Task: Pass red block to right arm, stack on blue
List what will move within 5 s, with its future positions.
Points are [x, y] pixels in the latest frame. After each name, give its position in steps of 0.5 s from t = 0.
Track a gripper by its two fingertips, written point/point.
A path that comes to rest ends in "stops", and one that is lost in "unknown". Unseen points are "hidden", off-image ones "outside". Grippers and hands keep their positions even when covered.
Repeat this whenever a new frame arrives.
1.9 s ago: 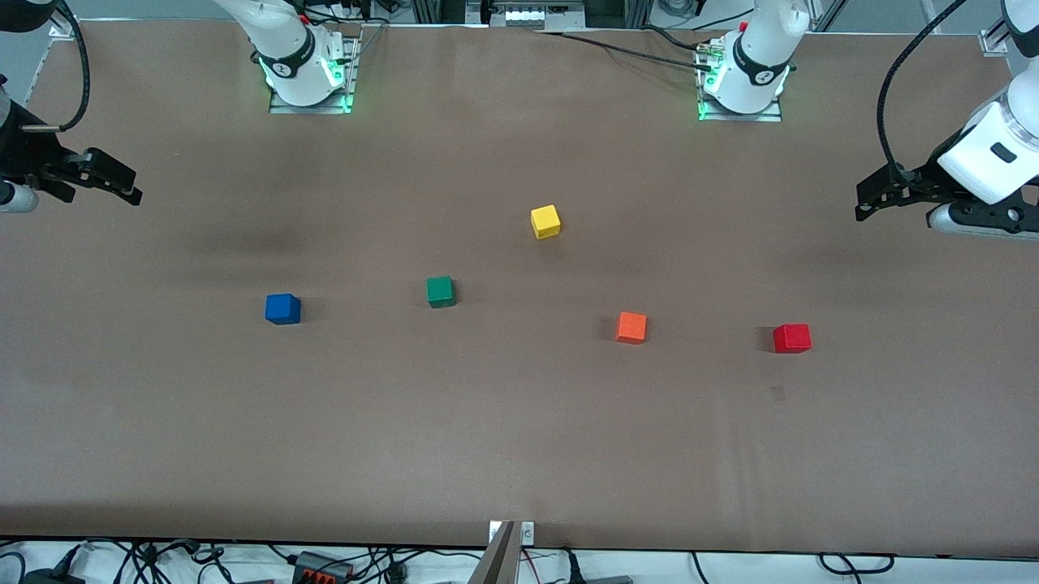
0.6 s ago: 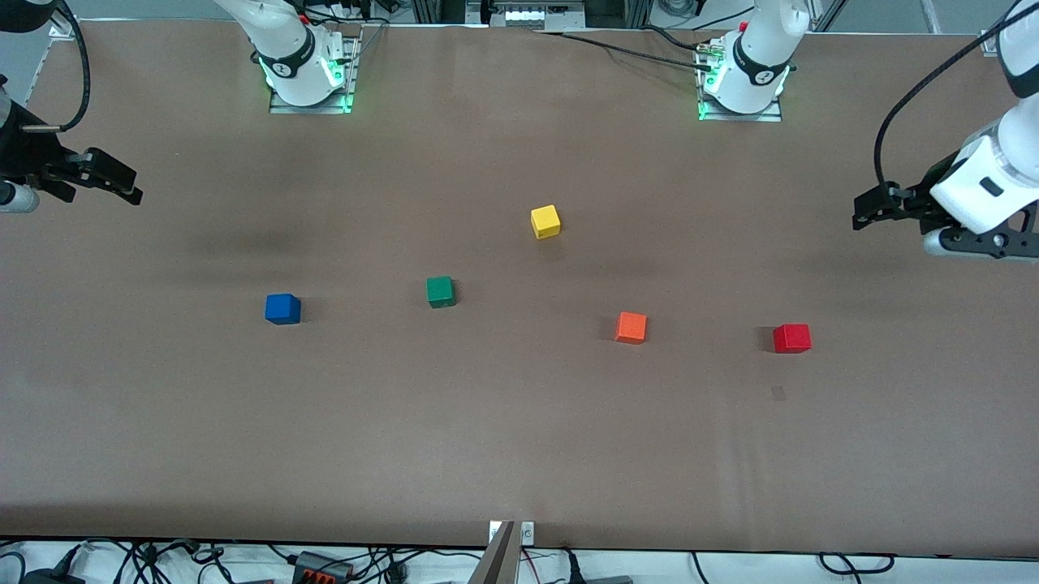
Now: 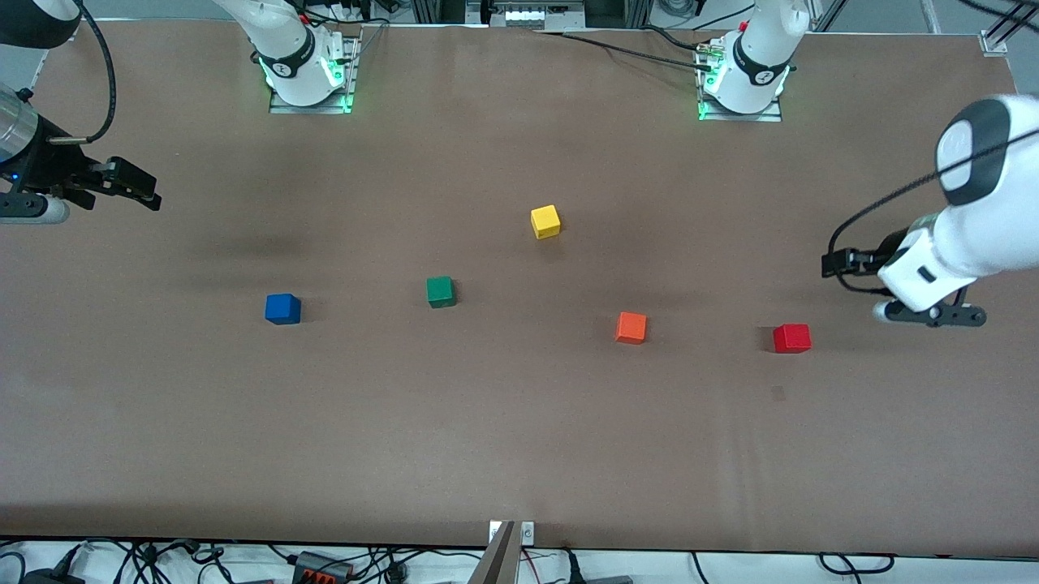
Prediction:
red block: [792, 337] [792, 337] [792, 337] [796, 342] [800, 347] [802, 351] [718, 318] [634, 284] [567, 256] [541, 252] [537, 258]
robot's left gripper: [827, 268]/[882, 271] [808, 324]/[856, 328] [787, 334]/[832, 339] [774, 332]/[809, 337] [791, 343]/[817, 349] [787, 340]/[813, 356] [709, 310]/[728, 334] [612, 269]/[621, 302] [549, 240]/[553, 275] [527, 239]/[532, 273] [521, 248]/[527, 282]
robot's right gripper: [95, 204]/[155, 205] [102, 209]/[162, 210] [114, 210]/[173, 210] [228, 226]/[277, 216] [341, 237]/[375, 226] [435, 247]/[459, 240] [494, 257]/[506, 257] [521, 261]/[524, 267] [520, 263]/[523, 267] [523, 267]/[527, 268] [520, 255]/[520, 250]

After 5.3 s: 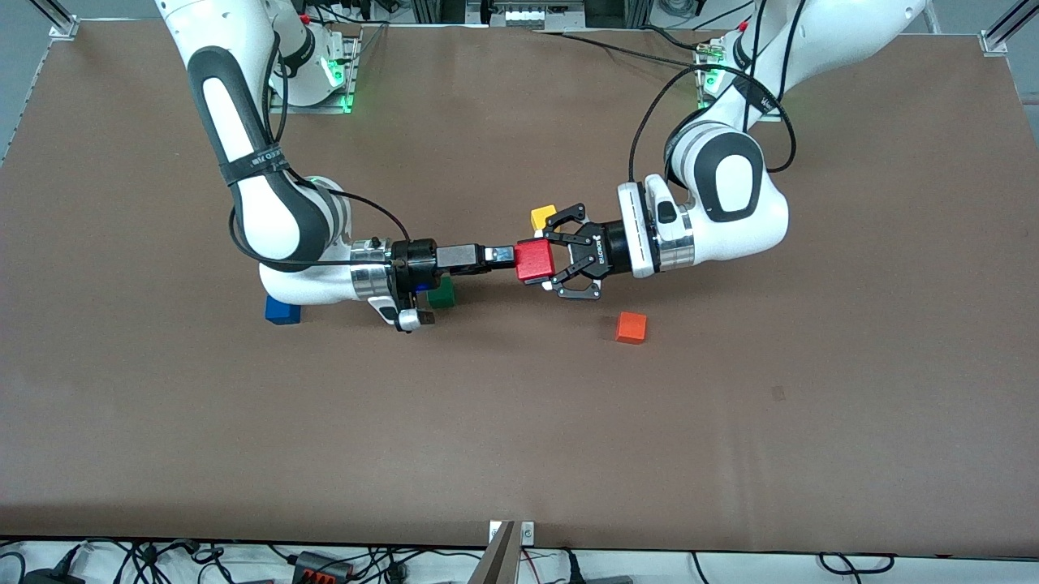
red block: [534, 260] [535, 261] [536, 261] [535, 263] [534, 265] [518, 271] [447, 281] [342, 285] [275, 287] [250, 299] [244, 300]
robot's left gripper: [522, 250]/[527, 283] [523, 252]/[529, 286] [522, 252]/[528, 286] [522, 253]/[528, 286] [523, 250]/[531, 290] [542, 253]/[555, 310] [558, 255]/[570, 314] [619, 246]/[621, 307] [663, 243]/[663, 298] [709, 258]/[723, 308] [770, 276]/[803, 320]
robot's right gripper: [516, 259]/[516, 253] [523, 265]/[521, 259] [532, 257]/[529, 250] [543, 249]/[542, 244] [542, 250]/[541, 245] [537, 255]/[535, 250] [451, 272]/[455, 264] [329, 276]/[343, 264] [250, 283]/[269, 266] [230, 295]/[251, 279] [229, 289]/[254, 285]

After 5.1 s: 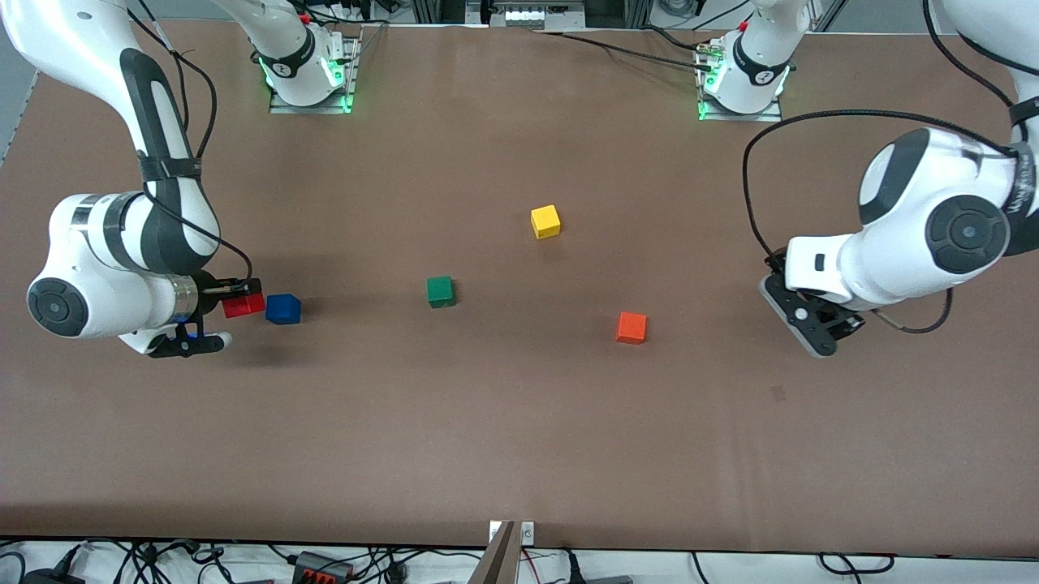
red block: [244, 300] [261, 305] [266, 299] stops
robot's left gripper: [774, 274]/[810, 317] [794, 256]/[850, 277] [850, 259]/[911, 268] [879, 245]/[948, 248] [867, 224]/[932, 228] stops
robot's right gripper: [229, 289]/[255, 286] [248, 294]/[275, 294] [248, 289]/[276, 289] [256, 294]/[282, 295] [259, 291]/[285, 293] [260, 287]/[285, 289] [254, 286]/[288, 289] [220, 283]/[266, 290] [168, 283]/[223, 293] [126, 274]/[186, 282] [48, 274]/[112, 284]

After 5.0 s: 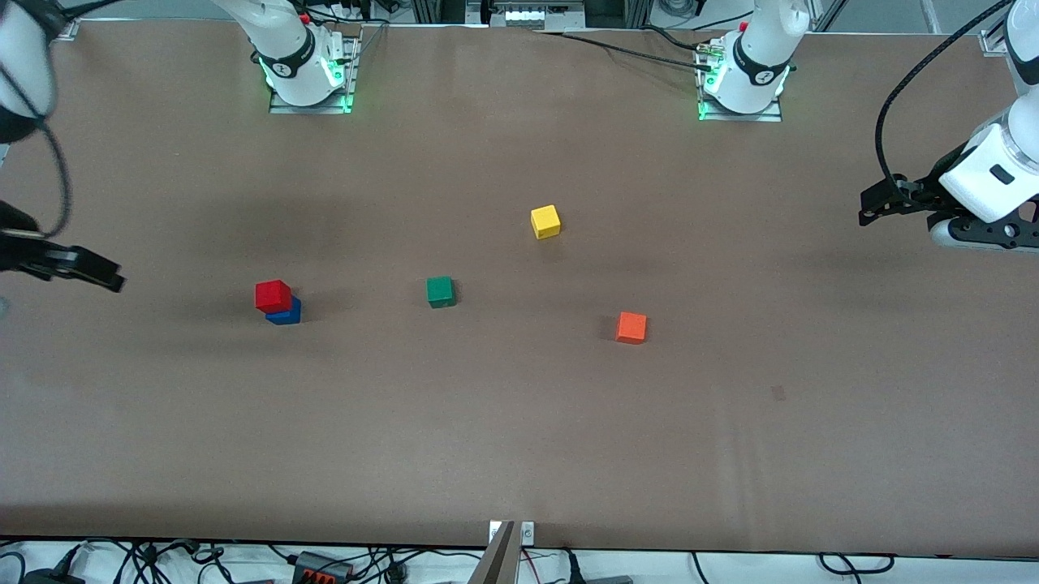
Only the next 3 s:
robot's right gripper: [53, 274]/[116, 285] [15, 255]/[79, 262] [34, 239]/[98, 246] [59, 212]/[120, 218] [53, 208]/[116, 214] [49, 197]/[113, 202] [48, 195]/[111, 201]

